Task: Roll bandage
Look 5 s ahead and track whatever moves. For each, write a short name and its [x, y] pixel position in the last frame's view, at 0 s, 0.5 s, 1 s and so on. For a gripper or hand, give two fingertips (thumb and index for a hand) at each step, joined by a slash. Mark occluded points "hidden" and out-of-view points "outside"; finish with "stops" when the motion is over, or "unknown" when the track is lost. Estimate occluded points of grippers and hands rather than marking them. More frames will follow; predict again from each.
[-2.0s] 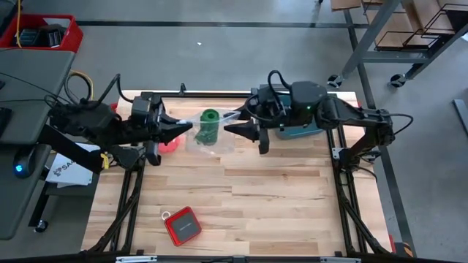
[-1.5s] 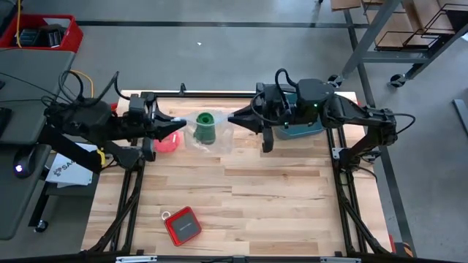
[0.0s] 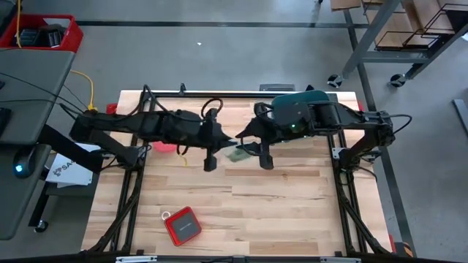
green bandage roll: [241, 152] [242, 150] [244, 153] [244, 153] [225, 155] [235, 150] [239, 154] [239, 154] [236, 151] [232, 155] [226, 153]
clear plastic zip bag: [242, 148] [243, 147] [244, 149] [244, 149] [229, 150] [238, 146] [239, 150] [239, 150] [235, 149] [232, 152] [227, 149]

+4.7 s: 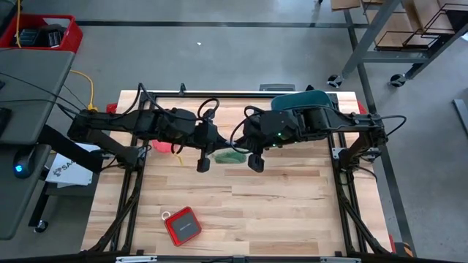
green bandage roll: [230, 157] [222, 150] [214, 144] [216, 152] [217, 157] [218, 153] [217, 152] [216, 150] [209, 144] [214, 140] [223, 136]
clear plastic zip bag: [230, 153] [225, 146] [219, 139] [218, 148] [219, 152] [219, 150] [219, 149] [218, 147] [213, 139] [217, 136] [224, 133]
robot's left gripper: [232, 147]/[232, 147] [225, 137]/[225, 137] [214, 132]/[214, 132] [216, 142]/[216, 142] [217, 144]/[217, 144] [217, 144]/[217, 144] [218, 140]/[218, 140] [216, 136]/[216, 136] [206, 125]/[206, 125] [211, 123]/[211, 123] [218, 126]/[218, 126]
robot's right gripper: [236, 143]/[236, 143] [242, 147]/[242, 147] [245, 144]/[245, 144] [239, 149]/[239, 136] [234, 150]/[234, 138] [235, 147]/[236, 142] [236, 149]/[236, 144] [239, 148]/[239, 147] [240, 146]/[240, 145] [233, 145]/[234, 133] [232, 131]/[233, 130]

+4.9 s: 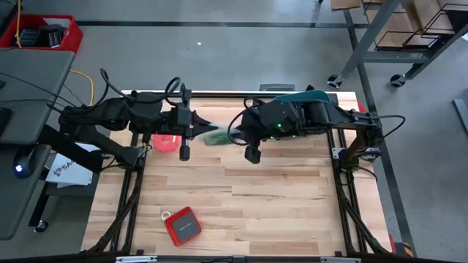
green bandage roll: [220, 137] hidden hidden hidden [304, 119] [303, 120] [287, 127] [263, 136] [256, 137] stops
clear plastic zip bag: [222, 134] [255, 120] [291, 111] [303, 113] [304, 115] [303, 116] [287, 121] [263, 128] [256, 129] stops
teal plastic bin: [303, 115] [303, 115] [303, 115] [303, 115] [303, 115] [302, 115] [287, 120] [262, 128] [255, 130] stops
robot's left gripper: [218, 126]/[218, 126] [211, 119]/[212, 127] [214, 129]/[215, 142] [221, 134]/[223, 145] [220, 131]/[223, 142] [218, 126]/[223, 137] [218, 128]/[222, 139] [218, 135]/[221, 147] [213, 128]/[215, 140] [199, 137]/[199, 144] [193, 143]/[193, 143]
robot's right gripper: [231, 135]/[232, 131] [251, 129]/[251, 129] [296, 106]/[296, 106] [291, 114]/[292, 113] [295, 110]/[304, 106] [283, 119]/[284, 119] [262, 128]/[262, 128] [222, 142]/[222, 142] [256, 119]/[256, 119] [286, 125]/[286, 125] [291, 128]/[291, 128]

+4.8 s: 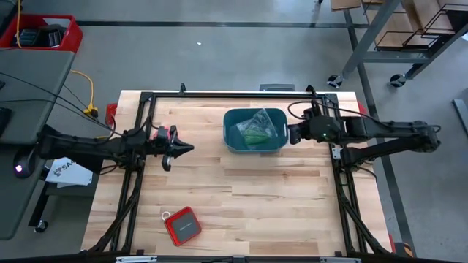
robot's left gripper: [194, 148]/[194, 148] [192, 138]/[192, 138] [193, 137]/[193, 137] [193, 137]/[193, 137] [193, 137]/[193, 137] [193, 137]/[193, 137] [193, 137]/[193, 138] [185, 139]/[185, 139] stops
robot's right gripper: [287, 126]/[287, 126] [291, 134]/[291, 134] [281, 141]/[281, 141] [284, 158]/[284, 158] [289, 150]/[289, 150] [293, 145]/[293, 145] stops

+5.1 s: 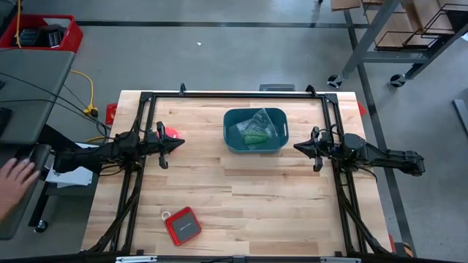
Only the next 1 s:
human hand: [1, 169]/[15, 159] [8, 161]/[22, 153] [15, 153]/[29, 148]

